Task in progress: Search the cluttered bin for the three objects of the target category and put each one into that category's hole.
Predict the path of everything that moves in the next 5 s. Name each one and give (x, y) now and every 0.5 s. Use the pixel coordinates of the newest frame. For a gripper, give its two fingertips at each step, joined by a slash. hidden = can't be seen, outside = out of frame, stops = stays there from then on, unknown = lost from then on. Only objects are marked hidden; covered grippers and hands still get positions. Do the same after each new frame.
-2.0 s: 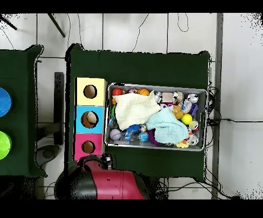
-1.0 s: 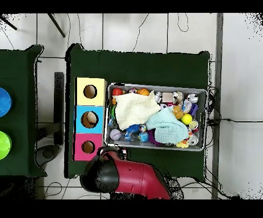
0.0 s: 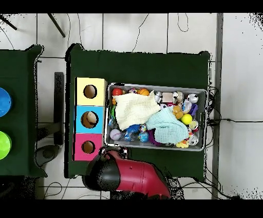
gripper: (113, 146)/(122, 146) (120, 145)/(129, 145) (127, 144)/(136, 144) (129, 145)/(138, 145) (129, 139)/(138, 139) (129, 131)/(138, 131) (135, 131)/(144, 131) (145, 130)/(154, 130) (156, 130)/(165, 131) (161, 133)/(170, 133) (165, 133)/(173, 134)

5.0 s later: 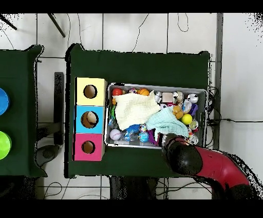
gripper: (164, 133)/(173, 134) (168, 134)/(177, 134) (174, 132)/(182, 132) (176, 132)/(184, 132) (176, 132)/(185, 132) (178, 132)/(187, 132) (181, 131)/(189, 131) (177, 132)/(185, 131) (173, 131)/(181, 130) stops

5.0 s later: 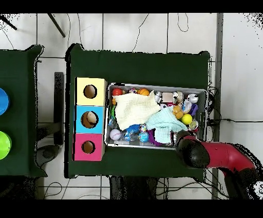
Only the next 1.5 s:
gripper: (175, 131)/(183, 130) (170, 131)/(178, 130) (169, 128)/(176, 127) (168, 128)/(175, 127)

